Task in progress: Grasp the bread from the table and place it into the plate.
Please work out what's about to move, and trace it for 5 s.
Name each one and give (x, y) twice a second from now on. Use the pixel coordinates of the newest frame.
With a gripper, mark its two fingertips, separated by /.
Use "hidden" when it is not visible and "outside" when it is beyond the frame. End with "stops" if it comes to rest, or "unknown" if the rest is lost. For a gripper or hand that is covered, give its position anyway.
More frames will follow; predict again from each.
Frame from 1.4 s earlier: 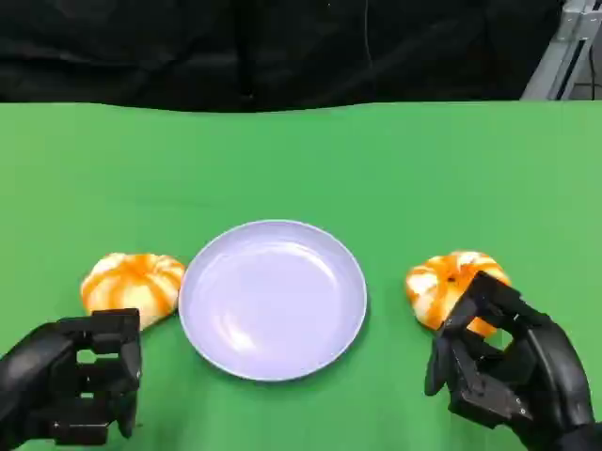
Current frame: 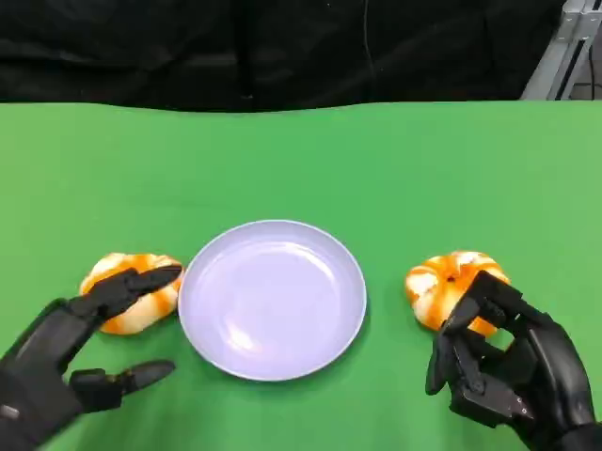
orange striped bread roll: (134, 292) (134, 292) (134, 292) (136, 291) (145, 286) (173, 268) (201, 250) (228, 260) (254, 289) (280, 319) (281, 319)
left gripper: (173, 365)/(181, 270) (162, 357)/(173, 252) (144, 341)/(163, 249) (147, 335)/(156, 260) (156, 328)/(166, 258) (182, 307)/(194, 244) (208, 287)/(221, 231) (231, 295)/(246, 232) (251, 322)/(269, 242) (272, 349)/(293, 253) (200, 385)/(212, 315)

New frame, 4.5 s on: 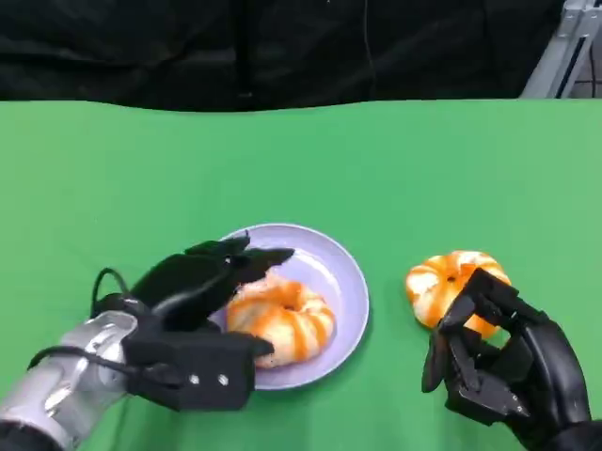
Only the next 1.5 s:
left gripper: (272, 349)/(293, 253) (200, 385)/(212, 315) (139, 415)/(143, 366) (127, 420)/(130, 370)

